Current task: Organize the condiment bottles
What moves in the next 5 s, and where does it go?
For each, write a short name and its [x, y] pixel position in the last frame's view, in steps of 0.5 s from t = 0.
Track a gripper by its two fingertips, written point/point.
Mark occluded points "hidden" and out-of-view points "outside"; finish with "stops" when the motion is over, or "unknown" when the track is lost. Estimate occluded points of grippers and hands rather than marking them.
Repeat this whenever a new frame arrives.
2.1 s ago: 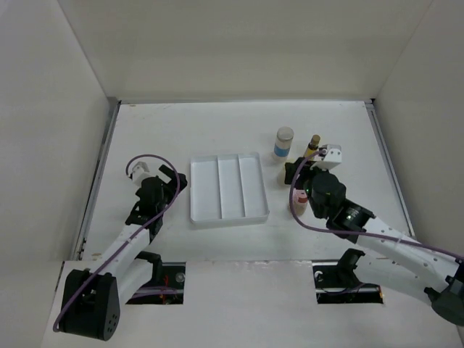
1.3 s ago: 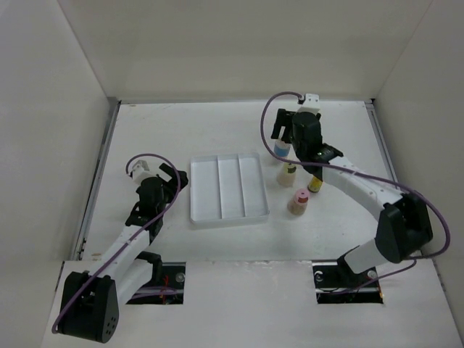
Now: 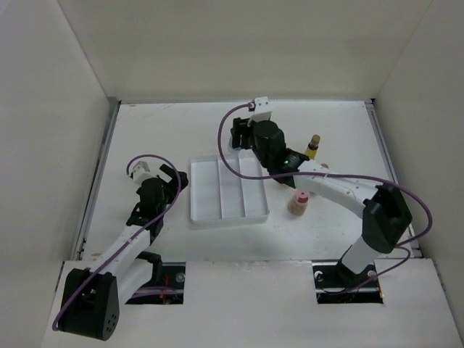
blue-label jar with silver lid: [236, 138] [228, 155] [228, 155] [228, 155] [228, 155] hidden [228, 155] stops
yellow-capped shaker: [287, 174] [287, 174] [287, 174] [287, 174] hidden [207, 171] hidden [206, 177] stops
pink-capped shaker: [299, 202] [299, 202] [299, 202] [299, 202] [299, 202] [299, 202] [299, 202] [299, 202] [298, 202] [273, 195] [220, 193]
robot's left gripper: [168, 187]/[184, 173] [167, 187]/[183, 173] [167, 187]/[183, 172] [167, 187]/[183, 172] [166, 187]/[182, 172] [159, 191]/[173, 174] stops
robot's right gripper: [233, 129]/[249, 125] [219, 148]/[236, 144] [259, 143]/[282, 143] [282, 165]/[299, 166] [257, 164]/[270, 163] [201, 167]/[213, 162] [199, 172]/[218, 163] [280, 180]/[301, 183] [295, 191]/[313, 195] [278, 185]/[292, 185] [200, 191]/[213, 186]

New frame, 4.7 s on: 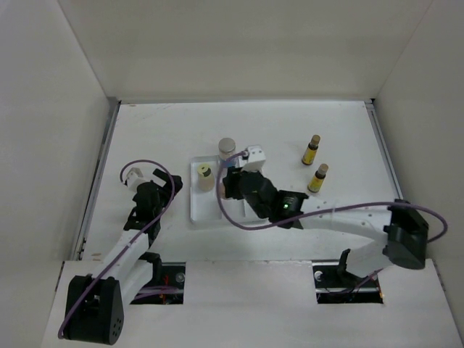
pink-capped shaker: [228, 187] [212, 198] [207, 202] stops
yellow-label brown bottle: [318, 178] [318, 178] [317, 178] [317, 178] [296, 173] [249, 170] [230, 172] stops
yellow-label brown bottle: [311, 150] [311, 150] [311, 150] [311, 150] [311, 150] [311, 150] [311, 150] [311, 150] [310, 150] [269, 163] [236, 187]
robot's right gripper: [224, 179]/[237, 176] [197, 199]/[213, 191] [292, 153]/[311, 157] [317, 164]/[333, 170] [305, 165]/[314, 166] [238, 157]/[247, 155] [219, 165]/[234, 161] [282, 129]/[302, 132] [308, 138]/[319, 140] [273, 141]/[282, 141] [227, 184]/[235, 181]

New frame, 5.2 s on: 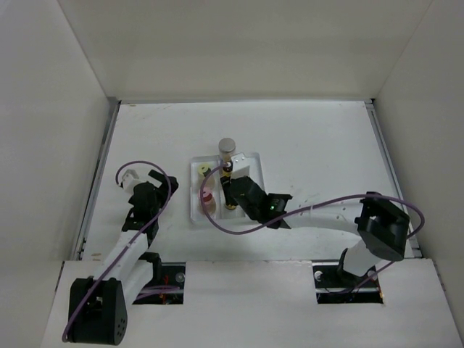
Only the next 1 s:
robot's right gripper: [223, 187]/[233, 183] [239, 170]/[262, 164] [302, 163]/[313, 167]

